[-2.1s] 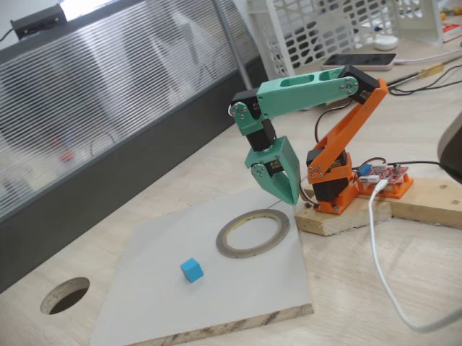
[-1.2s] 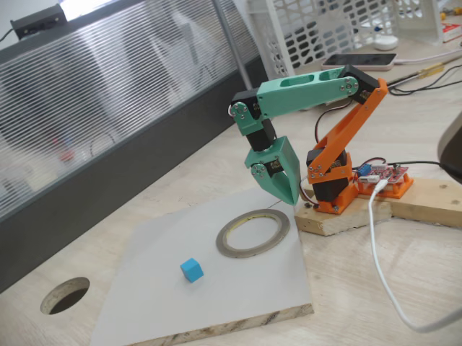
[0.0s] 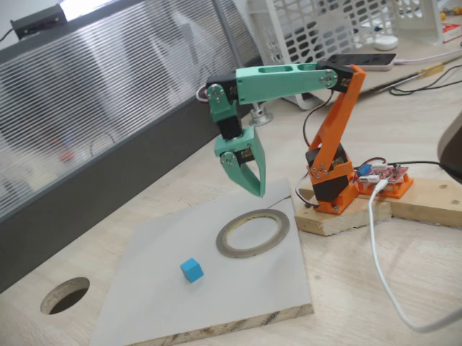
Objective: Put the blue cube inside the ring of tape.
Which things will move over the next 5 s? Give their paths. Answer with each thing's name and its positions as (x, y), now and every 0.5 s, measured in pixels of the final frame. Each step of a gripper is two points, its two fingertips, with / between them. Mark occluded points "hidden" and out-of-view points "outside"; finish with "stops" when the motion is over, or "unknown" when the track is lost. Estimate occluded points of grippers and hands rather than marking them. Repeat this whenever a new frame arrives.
mint green gripper: (261, 197)/(263, 197) (239, 208)/(241, 208) (217, 221)/(220, 221) (196, 235)/(199, 235) (188, 243)/(191, 243) (190, 249)/(193, 249) (191, 249)/(193, 249) (191, 249)/(193, 249) (181, 253)/(193, 249) (157, 262)/(193, 249) (153, 258)/(191, 246)

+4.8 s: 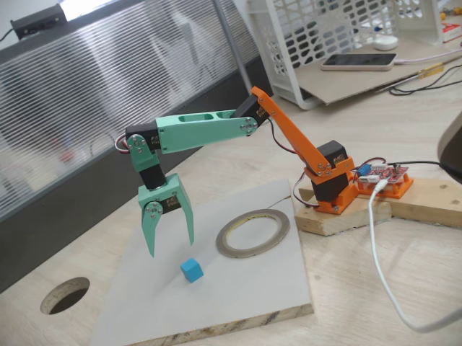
mint green gripper: (153, 257)/(191, 246) (153, 258)/(191, 246) (154, 259)/(192, 247) (158, 266)/(195, 253) (162, 273)/(198, 259) (165, 280)/(201, 264) (166, 283)/(201, 266) (172, 290)/(207, 272) (175, 294)/(211, 275) (178, 293)/(210, 275) (186, 289)/(208, 276)

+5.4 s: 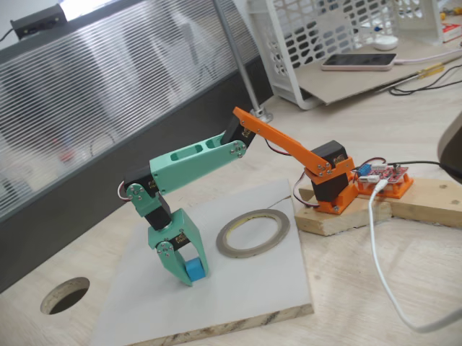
blue cube: (194, 270) (195, 270) (197, 269) (188, 248) (186, 222) (193, 203) (199, 187) (209, 190) (218, 191) (228, 190) (246, 207)
mint green gripper: (191, 286)/(207, 276) (192, 285)/(208, 276) (195, 284)/(210, 275) (184, 263)/(200, 255) (181, 235)/(197, 229) (186, 216)/(202, 209) (190, 199)/(205, 191) (200, 203)/(215, 194) (209, 204)/(224, 195) (220, 202)/(235, 194) (238, 219)/(253, 213)

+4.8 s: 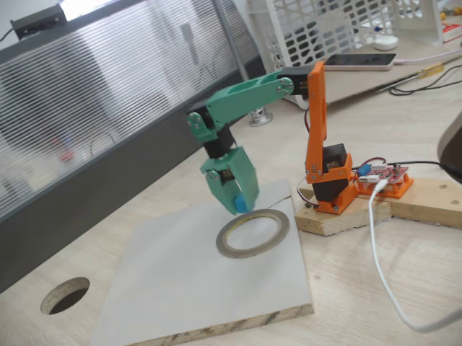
blue cube: (244, 203) (249, 213) (250, 221) (258, 223) (257, 225) (256, 225) (256, 225) (255, 225) (254, 226) (252, 226) (250, 226)
mint green gripper: (236, 215)/(251, 208) (241, 225)/(256, 221) (243, 233)/(259, 229) (252, 236)/(267, 232) (251, 239)/(267, 234) (250, 239)/(266, 234) (247, 239)/(265, 235) (241, 240)/(264, 235) (236, 241)/(263, 236) (232, 238)/(260, 232) (230, 231)/(257, 224)

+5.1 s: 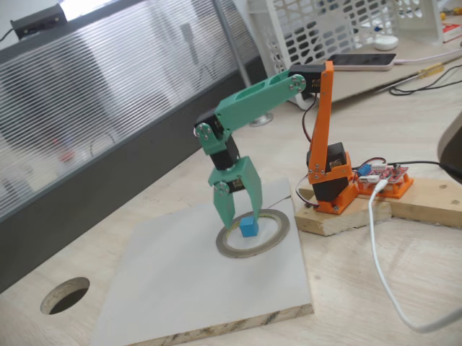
mint green gripper: (230, 230)/(256, 223) (223, 218)/(250, 211) (218, 208)/(245, 201) (228, 205)/(245, 201) (242, 199)/(245, 199) (255, 197)/(258, 197) (285, 203)/(287, 203) (290, 204)/(292, 204) stops

